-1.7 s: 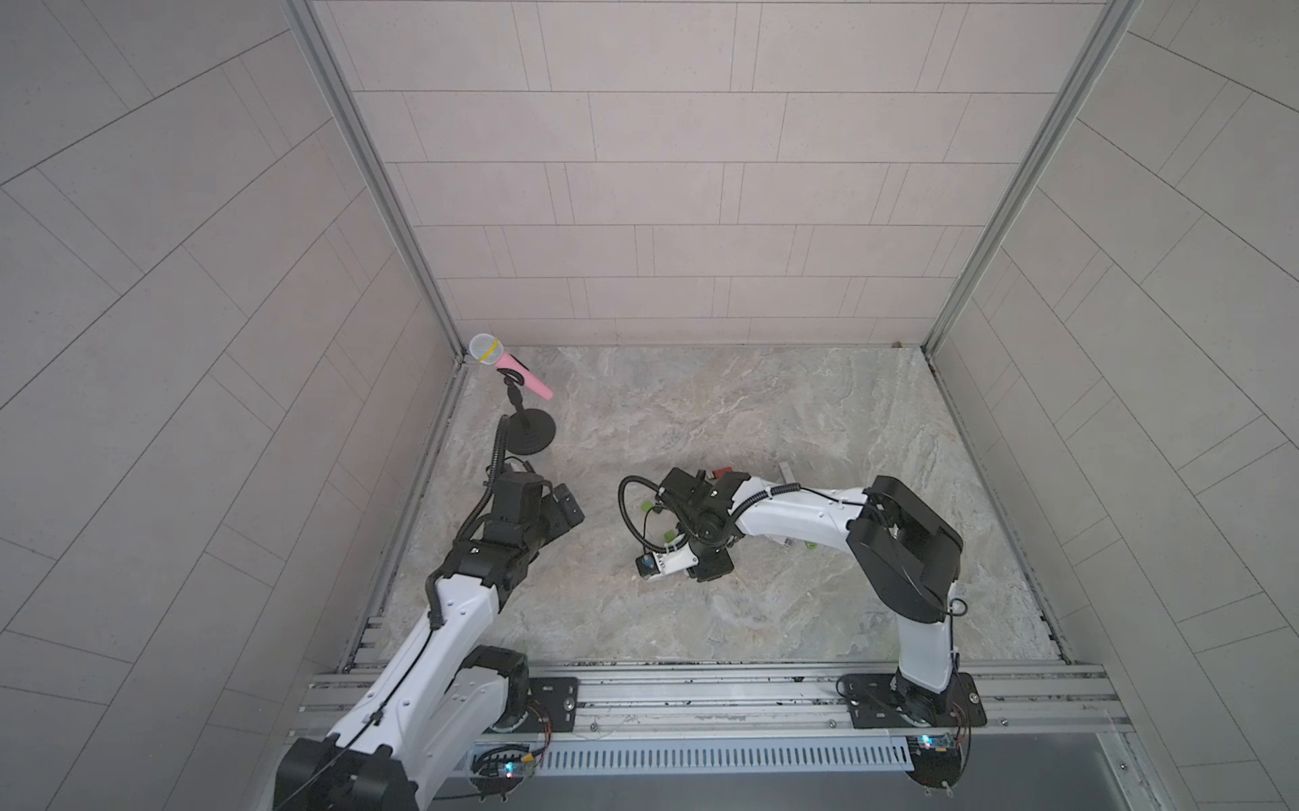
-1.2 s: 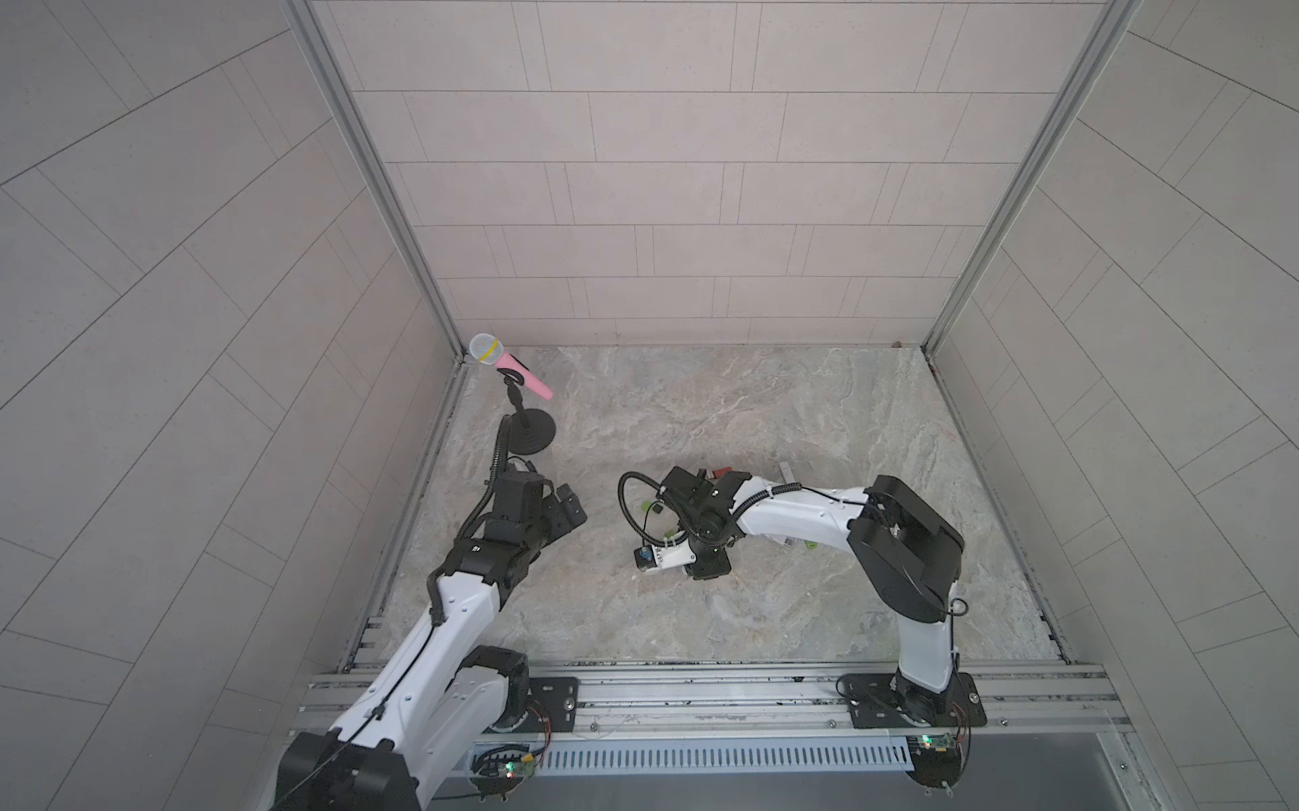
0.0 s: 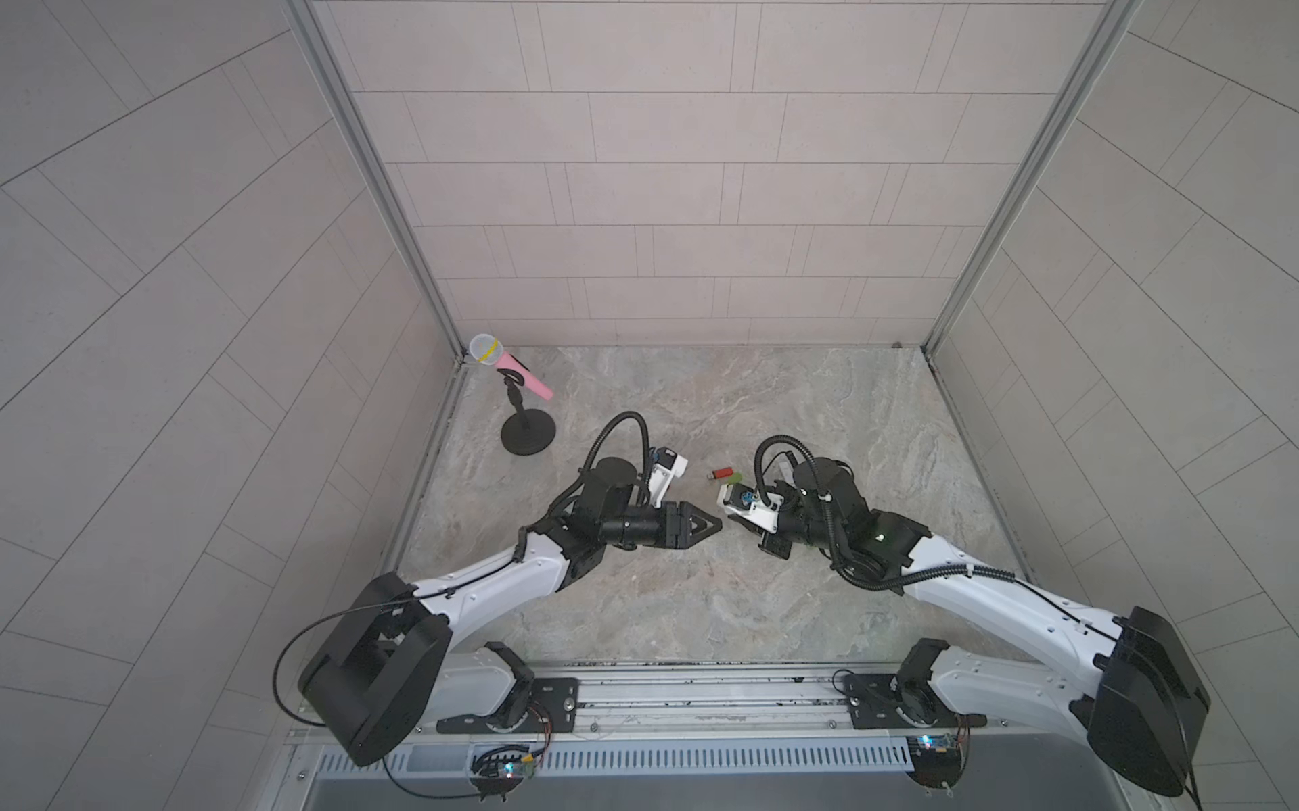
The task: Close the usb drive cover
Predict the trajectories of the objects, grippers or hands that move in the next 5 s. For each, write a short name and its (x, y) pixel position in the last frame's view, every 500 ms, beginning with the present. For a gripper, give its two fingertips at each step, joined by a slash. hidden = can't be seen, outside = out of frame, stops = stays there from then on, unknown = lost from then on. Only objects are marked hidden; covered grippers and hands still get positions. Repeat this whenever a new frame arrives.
left gripper: (723, 527)/(721, 521) (725, 520)/(724, 512) (725, 518)/(724, 510) (725, 517)/(725, 513) (709, 499)/(709, 495) (683, 493)/(683, 489) (672, 496)/(672, 492) stops
right gripper: (731, 521)/(731, 515) (727, 519)/(727, 513) (724, 519)/(724, 513) (724, 524)/(726, 508) (770, 492)/(776, 480) (779, 495)/(783, 484) (778, 505)/(777, 492) (775, 513)/(771, 499) stops

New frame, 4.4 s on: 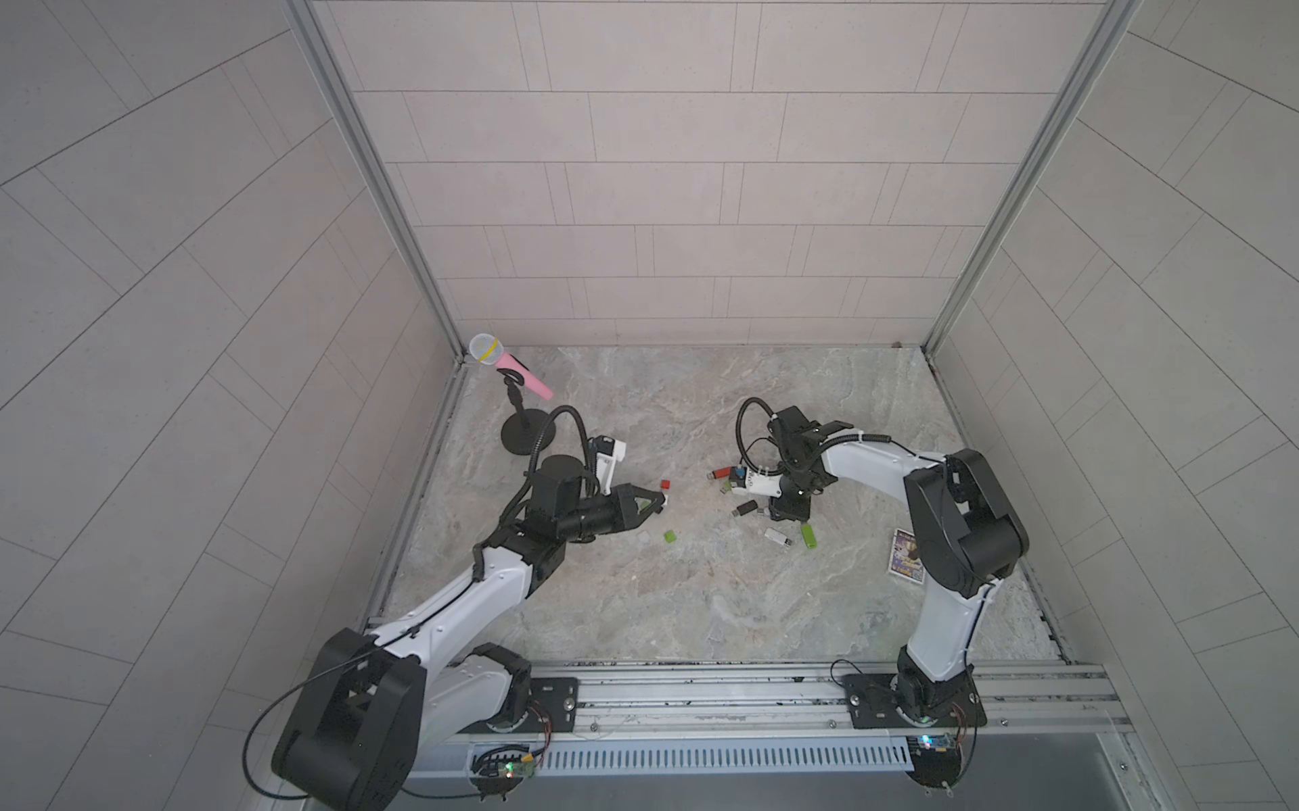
left gripper: (666, 499)/(666, 495) (666, 499)/(666, 495) (670, 499)/(670, 495) (677, 499)/(677, 494) (691, 497)/(691, 493) stops
right gripper: (775, 511)/(773, 503) (773, 509)/(771, 503) (776, 507)/(775, 501) (773, 506)/(773, 500) (752, 510)/(752, 504) (733, 512)/(733, 506) (721, 510)/(721, 504) stops

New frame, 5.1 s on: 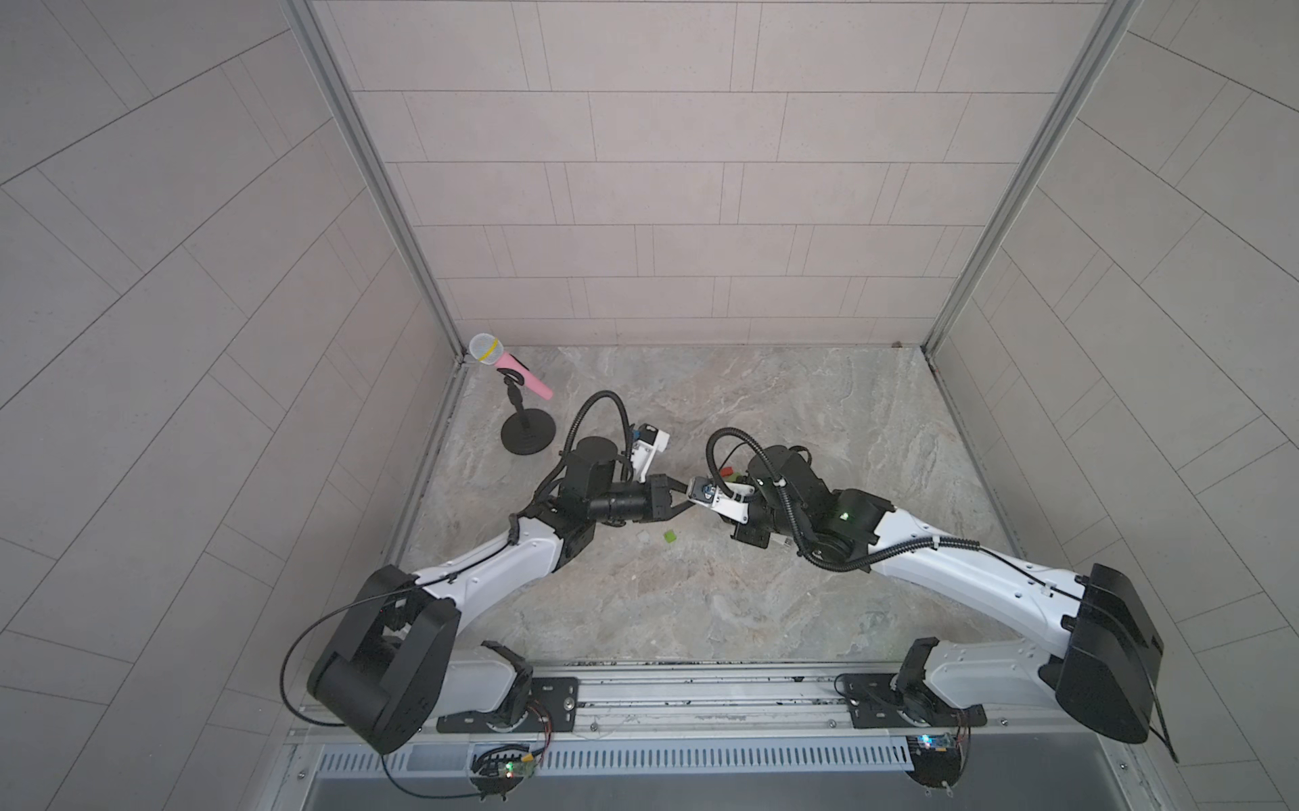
left gripper: (698, 503)/(696, 487) (705, 503)/(703, 494) (696, 497)/(694, 491) (666, 494)/(667, 486) (651, 493)/(653, 485) (647, 494)/(648, 486) (643, 495)/(643, 487) (636, 502)/(637, 493) (612, 519)/(611, 506) (589, 532)/(582, 515) (578, 537)/(568, 519)
right gripper: (712, 507)/(712, 501) (720, 507)/(720, 501) (753, 501)/(755, 495) (762, 481)/(767, 477) (765, 476)/(771, 474) (764, 481)/(771, 479) (763, 487)/(771, 485) (749, 479)/(759, 472) (708, 504)/(711, 491) (678, 530)/(675, 516) (672, 537)/(668, 523)

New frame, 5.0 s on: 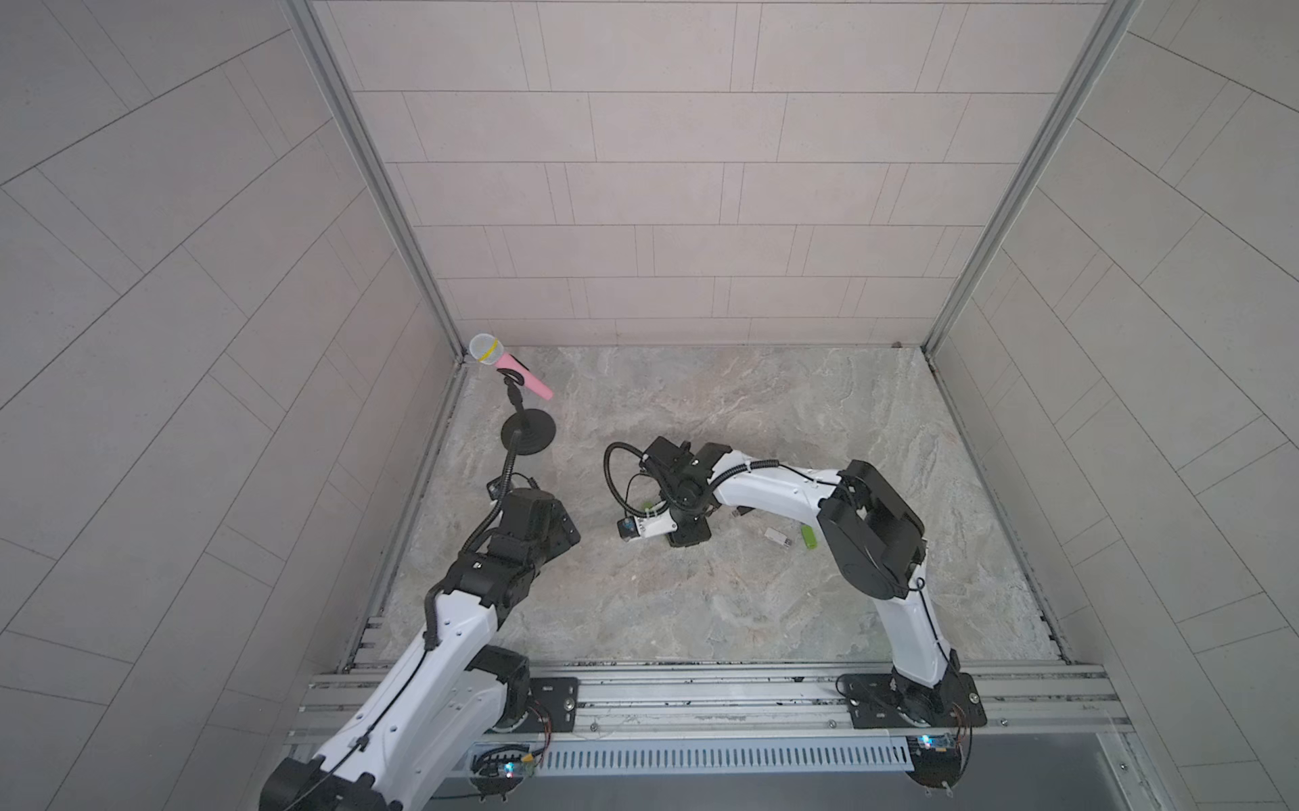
left gripper: (578, 537)/(568, 519) (578, 537)/(568, 519) (582, 535)/(572, 517) (585, 532)/(576, 513) (589, 528)/(582, 509) (609, 519)/(604, 505) (659, 515)/(656, 509) (708, 524)/(705, 517) (723, 524)/(719, 515) stops
right gripper: (672, 537)/(668, 523) (670, 537)/(666, 526) (684, 542)/(681, 533) (695, 545)/(693, 537) (697, 545)/(695, 537) (705, 541)/(703, 534) (720, 532)/(721, 526) (727, 526)/(729, 519) stops

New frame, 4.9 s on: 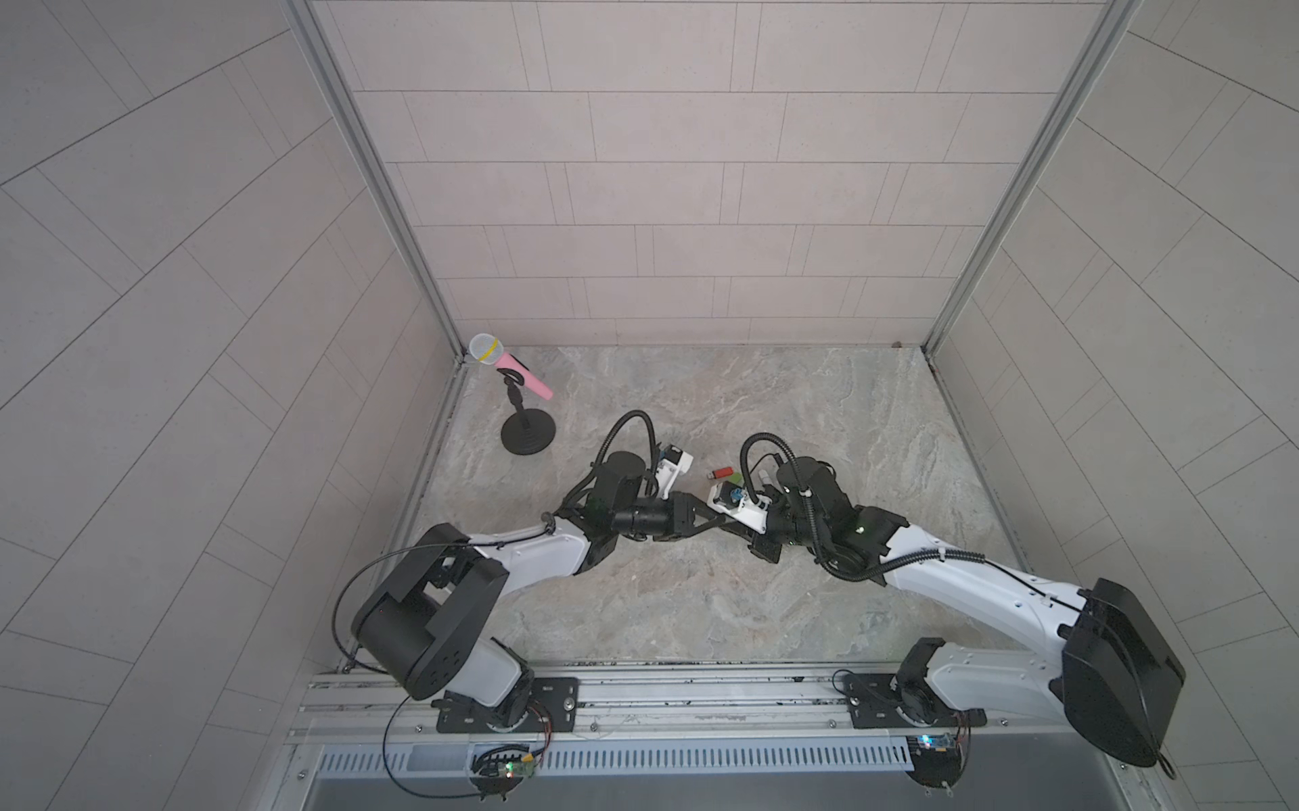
green usb drive: hidden hidden hidden (808, 535) (808, 535) (808, 535) (808, 535) (808, 535) (812, 533) (802, 520) (771, 513)
left gripper: (725, 521)/(725, 515) (725, 521)/(725, 515) (715, 514)/(715, 510) (694, 503)/(694, 499) (687, 501)/(687, 497) (684, 501)/(684, 497) (684, 502)/(684, 498) (682, 505)/(682, 501) (683, 505)/(683, 501) (687, 507)/(687, 503) (695, 510)/(695, 506)
right gripper: (723, 523)/(725, 517) (721, 527)/(725, 511) (755, 516)/(761, 501) (820, 497)/(826, 485) (807, 523)/(819, 516) (802, 534)/(816, 530) (802, 535)/(816, 531) (804, 535)/(814, 531) (807, 533)/(815, 529) (796, 521)/(804, 516) (769, 516)/(774, 509)

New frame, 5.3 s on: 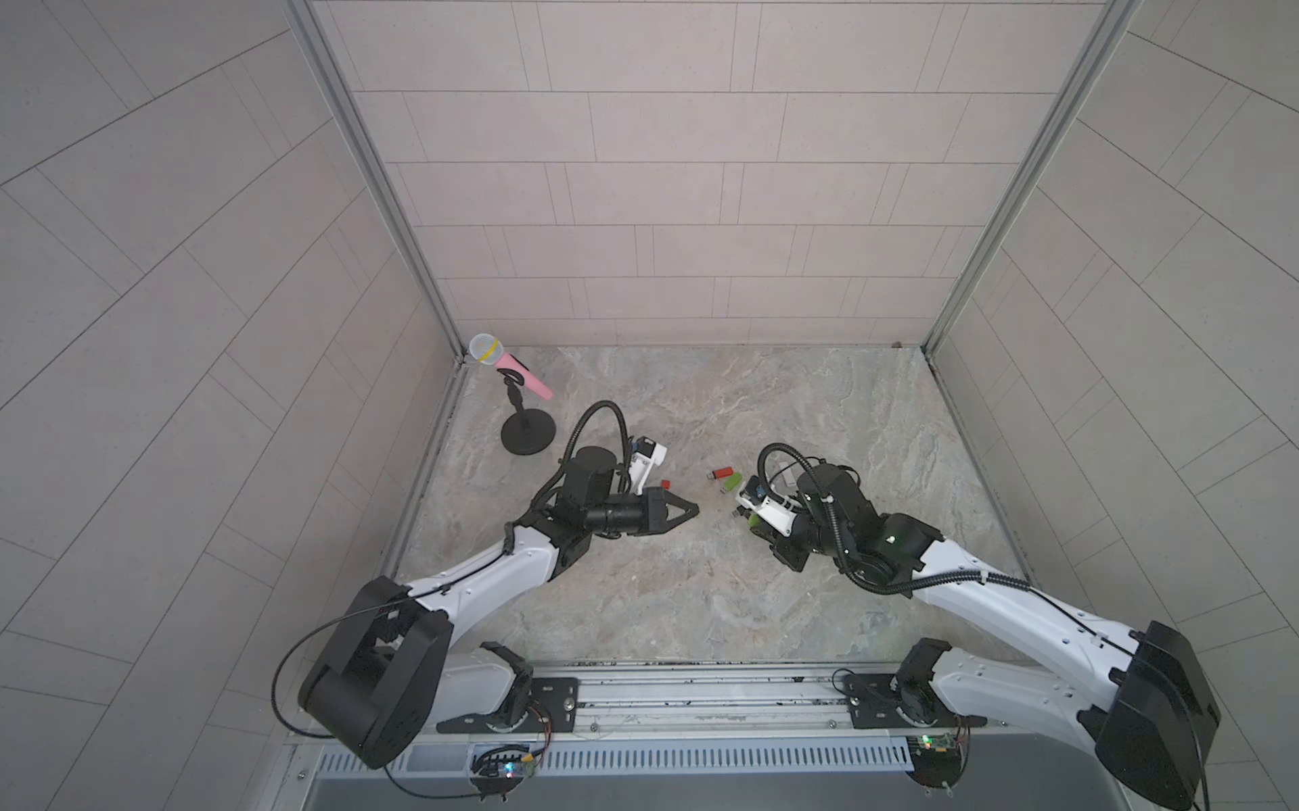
green usb drive: (753, 521) (734, 521) (722, 521) stops
right gripper: (753, 525)/(757, 517) (734, 525)/(738, 517) (722, 525)/(726, 517) stops

